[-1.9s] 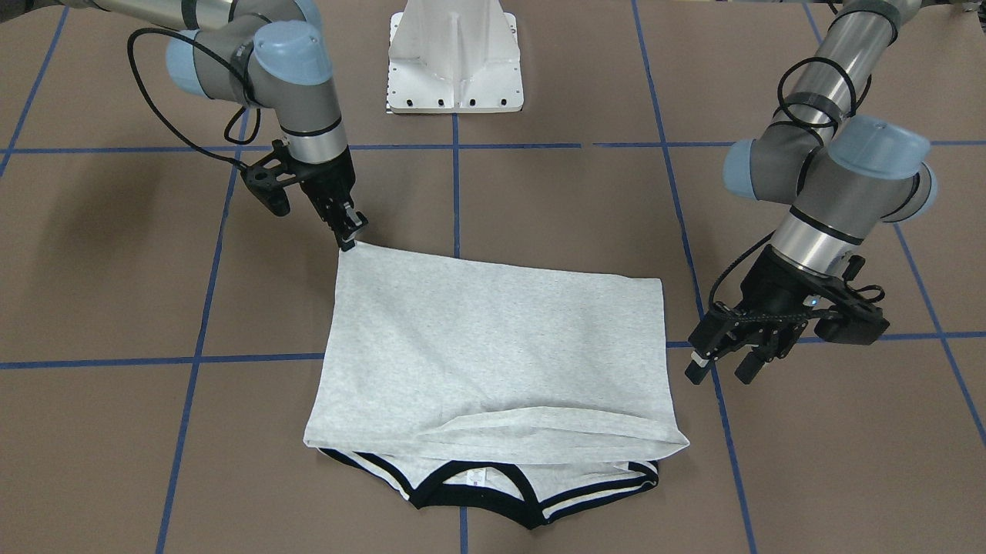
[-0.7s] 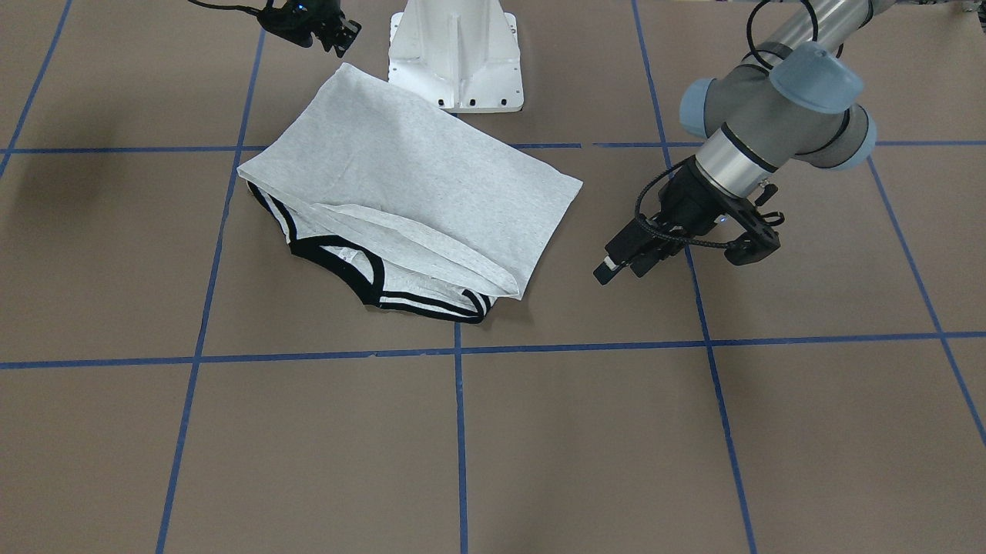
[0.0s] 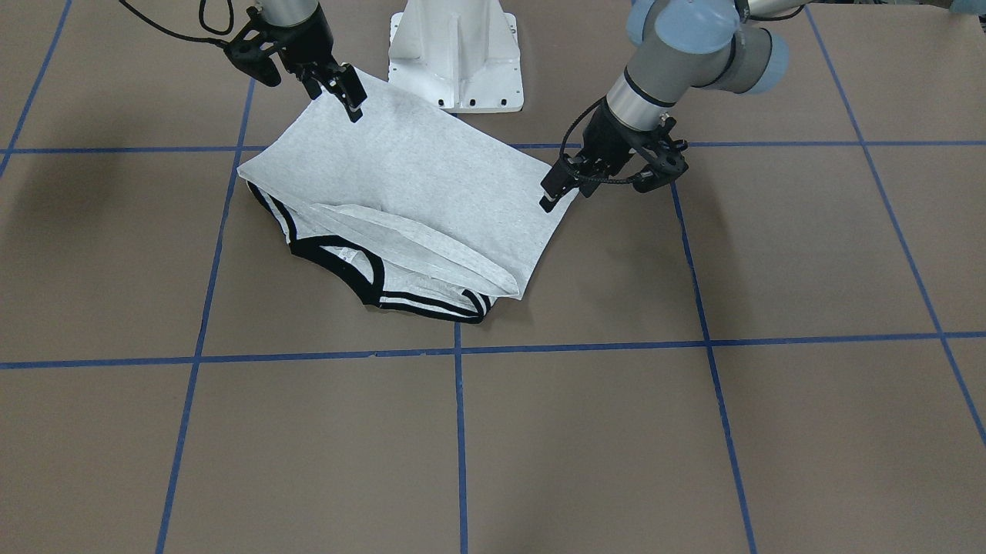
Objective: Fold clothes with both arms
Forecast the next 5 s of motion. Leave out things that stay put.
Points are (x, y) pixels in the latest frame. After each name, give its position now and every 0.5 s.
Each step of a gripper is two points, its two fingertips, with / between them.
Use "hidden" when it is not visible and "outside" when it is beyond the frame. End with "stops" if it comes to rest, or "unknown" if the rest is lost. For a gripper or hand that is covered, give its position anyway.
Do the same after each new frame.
grey shirt with black trim: (410, 202) (410, 202) (410, 202) (409, 202) (409, 203) (415, 217) (434, 257) (458, 301) (465, 314) stops
robot's left gripper: (582, 197)/(546, 209) (583, 189)/(551, 205) (588, 186)/(559, 203) (583, 181)/(557, 198) (576, 185)/(560, 195) (575, 200)/(574, 200) (590, 276)/(590, 277) (587, 414)/(585, 415) (592, 425)/(557, 444) (626, 366)/(591, 379) (634, 356)/(599, 369)
robot's right gripper: (357, 122)/(319, 101) (358, 176)/(323, 154) (360, 184)/(325, 161) (369, 180)/(334, 158) (379, 175)/(343, 155) (384, 173)/(347, 153) (385, 174)/(348, 154) (384, 176)/(348, 156) (386, 179)/(350, 159) (403, 195)/(365, 176) (406, 200)/(370, 180)

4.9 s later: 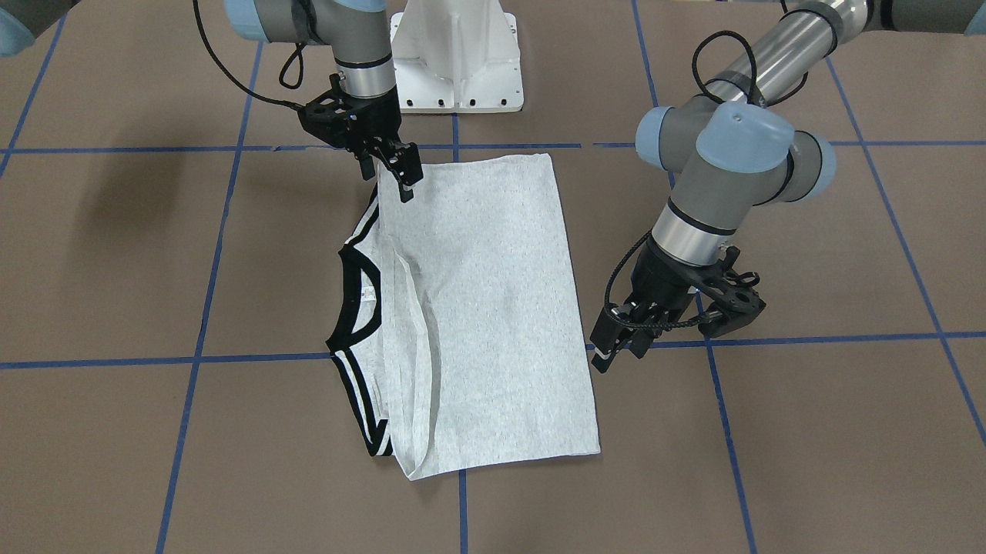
robot's right gripper: (406, 200)/(371, 180) (402, 205)/(368, 184) (400, 204)/(372, 186) (402, 201)/(379, 186) (403, 200)/(380, 185) (394, 196)/(387, 191) (393, 193)/(392, 192) (396, 196)/(383, 187) (398, 199)/(375, 183) (393, 196)/(383, 189) (394, 191)/(391, 189)

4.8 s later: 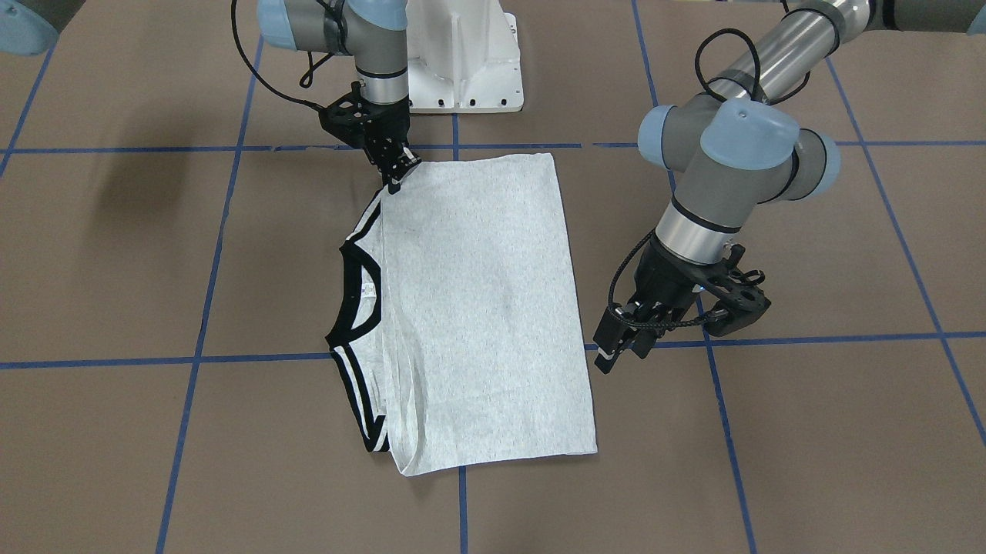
grey shirt with black trim: (465, 312) (462, 308) (459, 304) (457, 300) (455, 297) (454, 290) (453, 275) (451, 260) (451, 236) (450, 255) (449, 284)
robot's left gripper: (637, 356)/(602, 369) (637, 347)/(603, 359) (602, 253)/(575, 263) (560, 180)/(538, 193) (545, 148)/(524, 161) (536, 145)/(522, 154) (524, 140)/(524, 141) (518, 100)/(518, 101) (517, 65)/(516, 65) (528, 148)/(527, 149) (547, 231)/(546, 232)
robot's right gripper: (393, 192)/(390, 190) (394, 187)/(391, 185) (392, 177)/(388, 175) (381, 171)/(377, 169) (380, 170)/(377, 168) (383, 167)/(380, 165) (386, 164)/(383, 162) (391, 131)/(388, 129) (391, 109)/(387, 108) (389, 167)/(386, 165) (377, 236)/(374, 234)

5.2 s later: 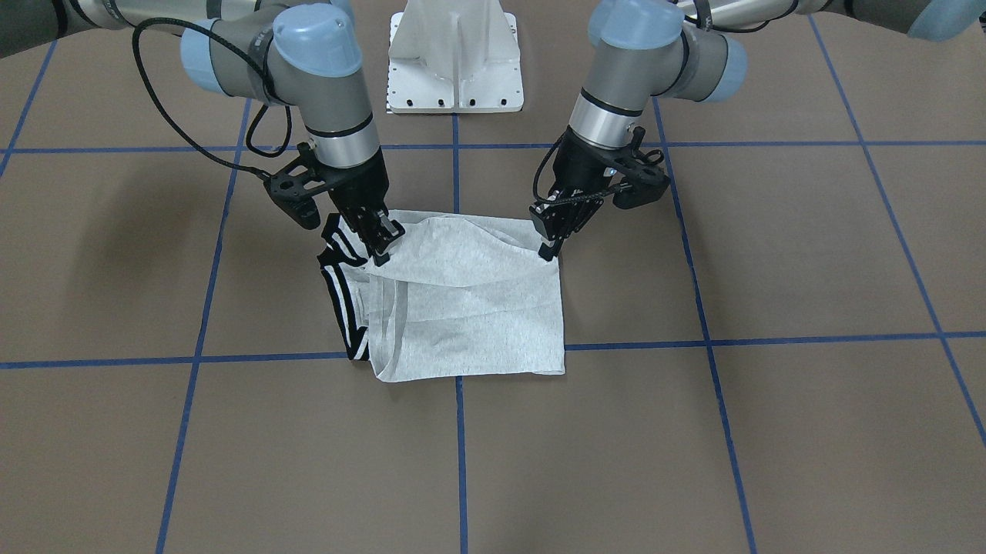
robot's left gripper: (547, 259)/(546, 259) (573, 343)/(563, 347) (618, 371)/(584, 385) (657, 353)/(616, 354) (782, 340)/(735, 325) (928, 309)/(863, 284) (984, 263)/(922, 242) outside outside outside outside
robot's right gripper: (382, 264)/(378, 261) (382, 358)/(371, 349) (342, 421)/(294, 391) (261, 418)/(207, 395) (74, 396)/(6, 393) outside outside outside outside outside outside

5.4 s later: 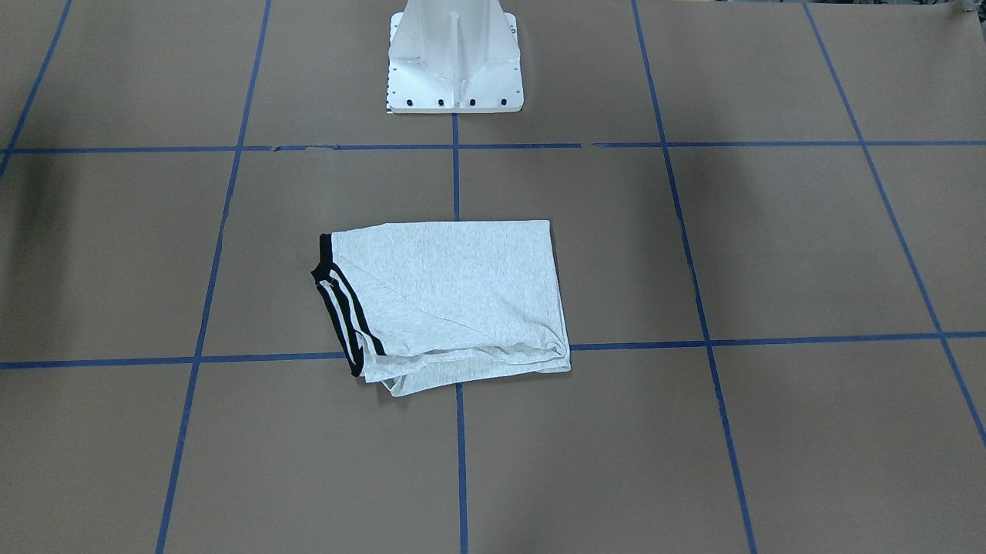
robot's left gripper: outside outside outside stops

